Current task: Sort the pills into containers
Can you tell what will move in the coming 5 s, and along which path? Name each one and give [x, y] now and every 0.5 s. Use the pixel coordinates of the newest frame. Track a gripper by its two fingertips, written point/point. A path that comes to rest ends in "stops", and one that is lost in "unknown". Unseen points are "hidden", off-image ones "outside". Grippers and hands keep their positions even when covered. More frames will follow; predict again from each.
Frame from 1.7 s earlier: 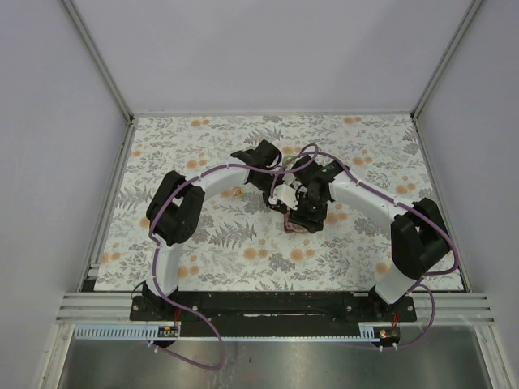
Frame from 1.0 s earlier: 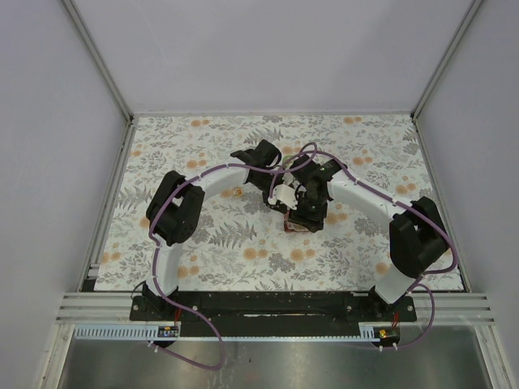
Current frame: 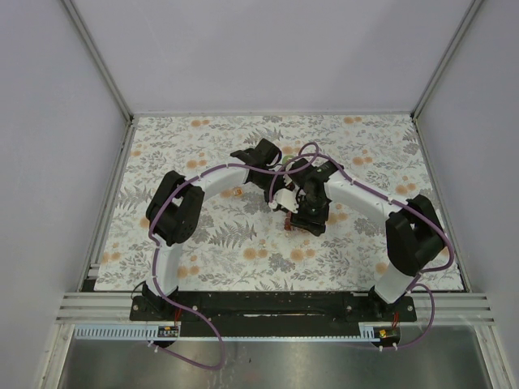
robot's left gripper: [289, 209]/[289, 212] [289, 209]/[290, 212] [289, 209]/[289, 212] [287, 212]/[288, 215] [284, 219]/[286, 222] [279, 206]/[287, 220] [268, 193]/[277, 207] [267, 190]/[277, 205] [267, 187]/[277, 201] [262, 182]/[275, 196] [261, 181]/[274, 195]
robot's right gripper: [317, 234]/[319, 220] [313, 233]/[316, 219] [312, 234]/[316, 219] [310, 235]/[316, 221] [311, 233]/[318, 219] [308, 227]/[316, 214] [314, 237]/[322, 224] [316, 240]/[324, 227] [312, 240]/[319, 227] stops

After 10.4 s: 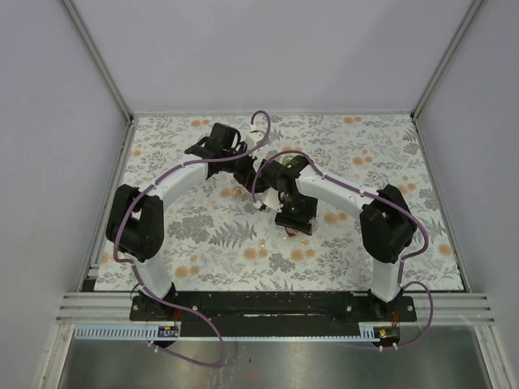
clear plastic pill bottle: [296, 224] [296, 224] [296, 225] [297, 226] [298, 226] [298, 225] [298, 225] [295, 208] [292, 191] [289, 177] [288, 164]
robot's left gripper: [257, 176]/[270, 190] [256, 176]/[270, 189] [256, 176]/[269, 190] [256, 177]/[269, 190] [256, 177]/[269, 190] [256, 177]/[269, 190] [258, 178]/[270, 191] [259, 180]/[269, 194] [240, 170]/[255, 182] [225, 163]/[244, 176] [226, 173]/[242, 188]
robot's right gripper: [310, 234]/[314, 219] [311, 234]/[314, 220] [309, 235]/[313, 220] [310, 236]/[314, 221] [311, 237]/[315, 222] [311, 237]/[316, 222] [312, 236]/[317, 221] [307, 219]/[316, 205] [299, 207]/[309, 193] [294, 178]/[304, 165] [288, 175]/[296, 159]

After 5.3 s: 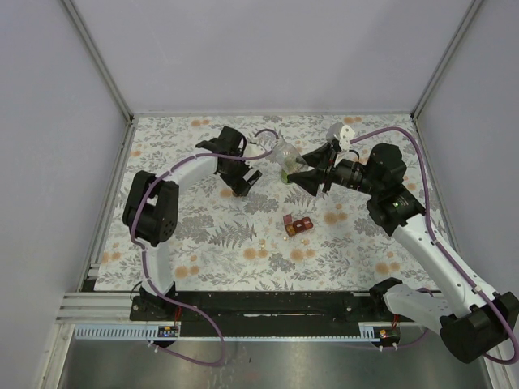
clear plastic pill bottle: [287, 155] [287, 158] [286, 160] [286, 163] [287, 171] [286, 183] [282, 183] [279, 182] [280, 182] [281, 182] [280, 188]
small orange bottle cap: [238, 192] hidden hidden hidden hidden [259, 160] [263, 165] [263, 168] [264, 170] [265, 173] [263, 179]
robot's left gripper: [231, 178]/[246, 194] [231, 189]/[243, 202] [235, 191]/[242, 200] [237, 192]/[243, 199] [247, 172]/[253, 179] [257, 157]/[261, 166] [264, 163]/[264, 172] [265, 165]/[264, 174] [266, 168]/[265, 177] [268, 171]/[267, 180] [266, 177]/[264, 188]
robot's right gripper: [288, 175]/[296, 159] [287, 176]/[295, 161] [287, 179]/[294, 163] [287, 179]/[294, 164] [289, 189]/[296, 174] [289, 200]/[294, 184] [288, 200]/[291, 184] [286, 199]/[289, 183] [285, 200]/[289, 184] [285, 201]/[288, 185] [284, 207]/[285, 192]

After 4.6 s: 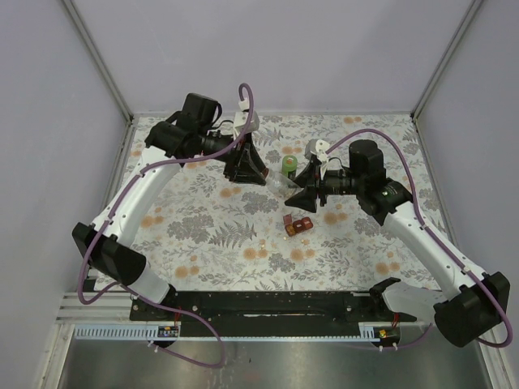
clear plastic pill bottle: [281, 182] [279, 190] [278, 196] [274, 204] [272, 201] [274, 197] [272, 195] [270, 192] [275, 183] [279, 179] [283, 178]
small orange bottle cap: [265, 173] [263, 181] [262, 189] [258, 198] [255, 199] hidden [255, 189] [256, 186] [261, 177] [264, 171] [268, 171]
robot's left gripper: [268, 172]/[267, 182] [265, 178]/[264, 190] [266, 186]/[263, 198] [263, 195]/[260, 208] [261, 190]/[259, 205] [272, 178]/[268, 211] [267, 172]/[264, 207] [248, 169]/[250, 203] [247, 162]/[253, 185] [259, 159]/[264, 166] [267, 164]/[272, 169]
robot's right gripper: [285, 202]/[288, 186] [284, 208]/[285, 193] [284, 214]/[284, 200] [284, 220]/[282, 209] [282, 215]/[279, 205] [280, 213]/[276, 202] [280, 213]/[277, 201] [281, 209]/[279, 196] [284, 201]/[285, 186] [286, 197]/[289, 181] [287, 194]/[291, 178]

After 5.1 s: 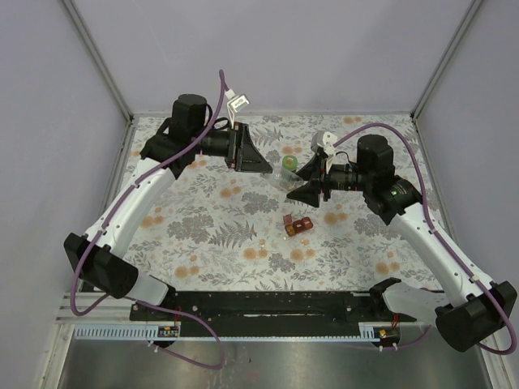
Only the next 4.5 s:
clear plastic pill bottle: [283, 178] [283, 179] [282, 183] [277, 188] [272, 192] [272, 190] [272, 181] [280, 170] [283, 160] [285, 151]
small orange bottle cap: [268, 171] [269, 172] [268, 175] [264, 181] [257, 188] [257, 186] [258, 175] [266, 163] [268, 152] [270, 141]
robot's left gripper: [267, 165]/[272, 168] [269, 168]/[272, 170] [269, 169]/[272, 174] [266, 176]/[265, 188] [264, 182]/[261, 198] [269, 177]/[263, 202] [263, 151]/[265, 185] [248, 132]/[256, 155] [255, 120]/[263, 134] [265, 127]/[271, 128]
robot's right gripper: [287, 194]/[291, 178] [288, 195]/[292, 179] [287, 199]/[290, 183] [283, 207]/[281, 194] [284, 209]/[277, 200] [284, 205]/[276, 197] [281, 202]/[279, 190] [288, 182]/[294, 166] [293, 164]/[302, 149] [290, 165]/[300, 148]

